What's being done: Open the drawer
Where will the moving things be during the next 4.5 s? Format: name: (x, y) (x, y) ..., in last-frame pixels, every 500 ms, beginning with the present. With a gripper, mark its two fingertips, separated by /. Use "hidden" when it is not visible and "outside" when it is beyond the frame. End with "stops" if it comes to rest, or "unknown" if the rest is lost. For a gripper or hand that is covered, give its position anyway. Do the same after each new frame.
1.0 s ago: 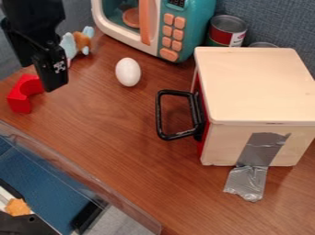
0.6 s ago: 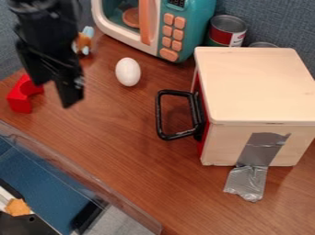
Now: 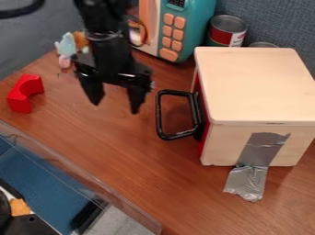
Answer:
wooden drawer with red front and black handle: (231, 114) (231, 114) (231, 114) (231, 114) (220, 113) (194, 113) (174, 114) (168, 114) (163, 114) (158, 116)
black robot gripper: (95, 105)/(135, 113) (124, 108)/(163, 114) (142, 118)/(178, 122) (149, 132)/(175, 135) (138, 131)/(149, 133) (108, 133)/(118, 135) (87, 137)/(97, 138) (81, 137)/(91, 139) (75, 137)/(86, 139) (60, 137)/(81, 140)

